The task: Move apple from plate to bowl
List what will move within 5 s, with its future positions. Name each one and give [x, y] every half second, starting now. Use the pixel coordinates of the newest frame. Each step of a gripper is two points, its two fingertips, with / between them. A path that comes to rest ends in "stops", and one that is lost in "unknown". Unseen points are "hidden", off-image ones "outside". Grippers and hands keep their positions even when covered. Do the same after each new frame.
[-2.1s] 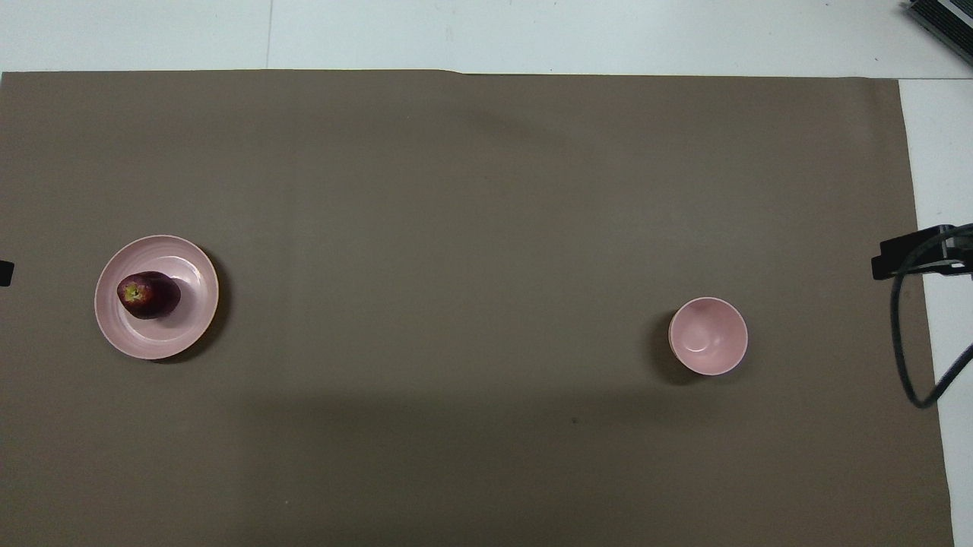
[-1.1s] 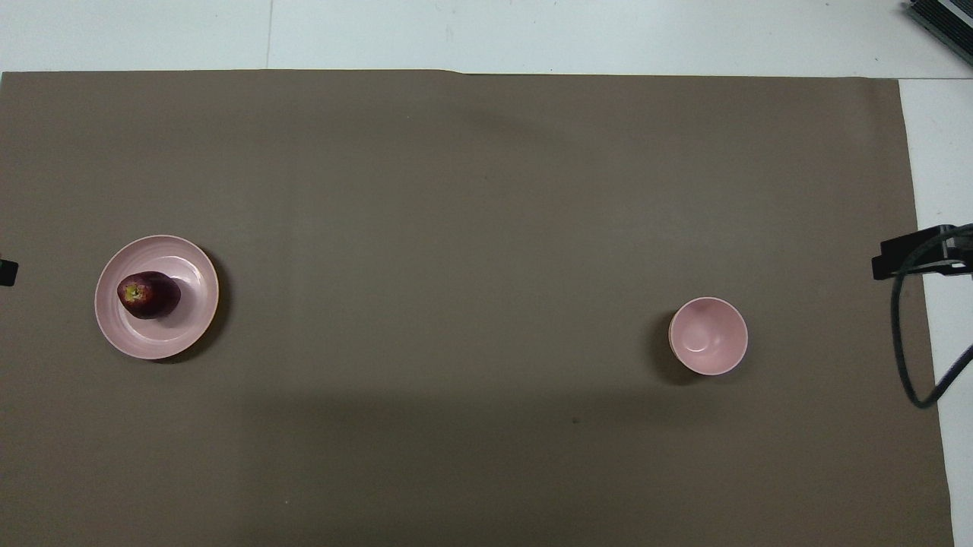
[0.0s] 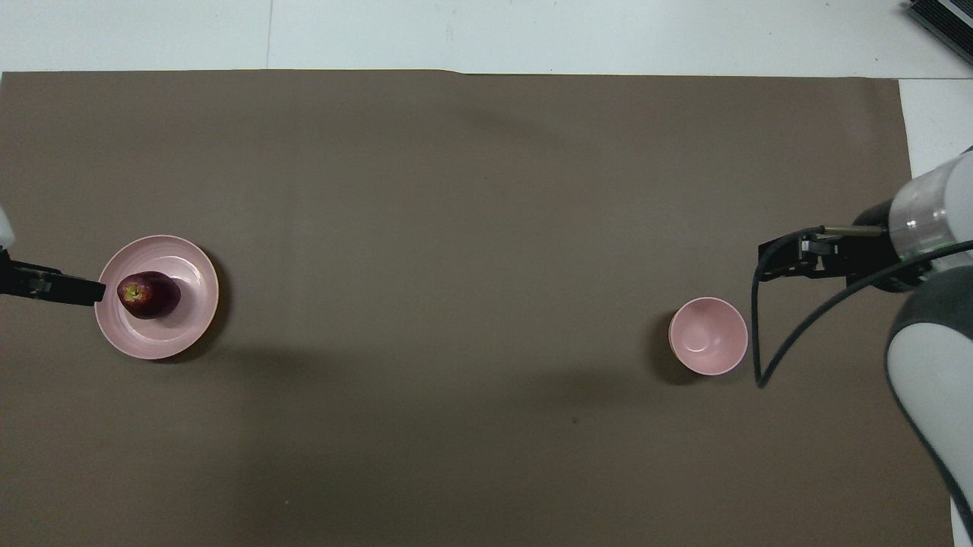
dark red apple: [148, 295] [148, 295] [148, 295] [148, 295] [152, 284] [255, 287] [319, 280] [381, 273] [402, 270] stops
robot's left gripper: [86, 285]/[12, 268] [135, 302]/[73, 288] [158, 290]/[101, 279] [168, 283]/[123, 277] [166, 275]/[123, 267] [260, 275]/[224, 271] [348, 253]/[319, 257] [407, 250]/[376, 253] [415, 252]/[384, 255] stops
robot's right gripper: [847, 278]/[765, 271] [740, 301]/[662, 289] [630, 317]/[560, 300] [537, 329]/[478, 301] [483, 329]/[438, 281] [452, 317]/[425, 253] [450, 310]/[432, 244] [432, 305]/[419, 240] [425, 305]/[412, 239] [421, 294]/[411, 244] [418, 293]/[409, 247]

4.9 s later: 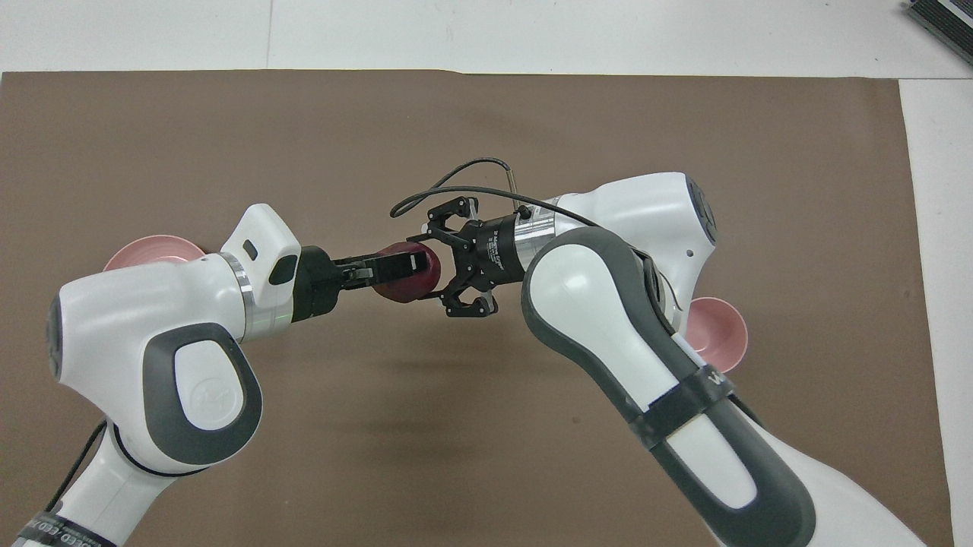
dark red apple: [406, 272] [424, 269] [492, 264] [593, 264] [686, 276] [737, 324] [732, 348] [713, 343] stops
robot's left gripper: [420, 253]/[388, 257] [411, 243]/[368, 251] [307, 257]/[254, 249] [222, 240]/[154, 220] [111, 229]/[25, 213] [61, 230]/outside [56, 238]/outside [42, 273]/outside [51, 274]/outside [45, 268]/outside [62, 269]/outside
robot's right gripper: [421, 294]/[411, 244] [431, 289]/[420, 244] [512, 271]/[484, 233] [613, 247]/[573, 224] [710, 253]/[660, 247] [755, 298]/[707, 297] [751, 331]/[709, 330] [724, 331]/[686, 330] [745, 310]/[688, 308] [813, 264]/[745, 267] [888, 255]/[808, 257]

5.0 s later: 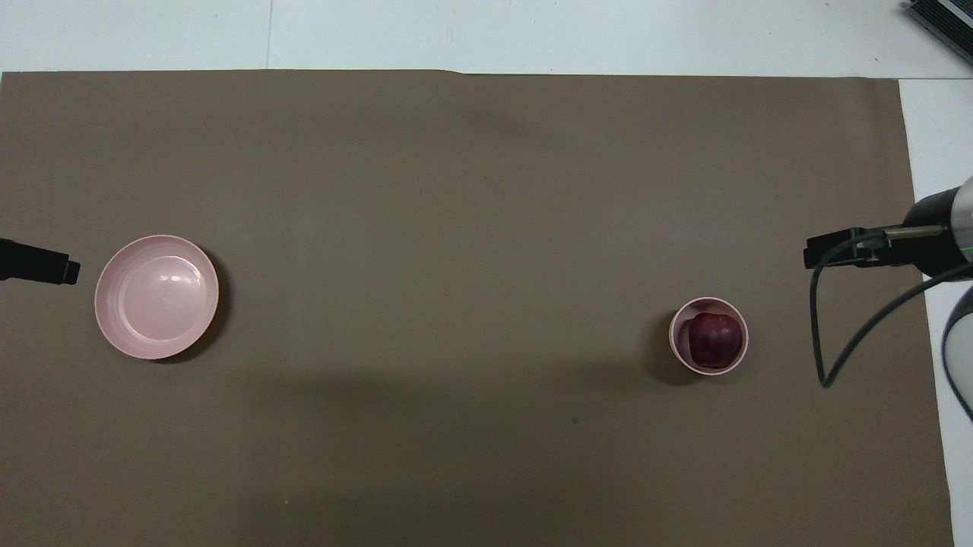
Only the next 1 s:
robot's right gripper: [890, 255]/[810, 258] [937, 259]/[848, 261] [934, 269]/[846, 270]

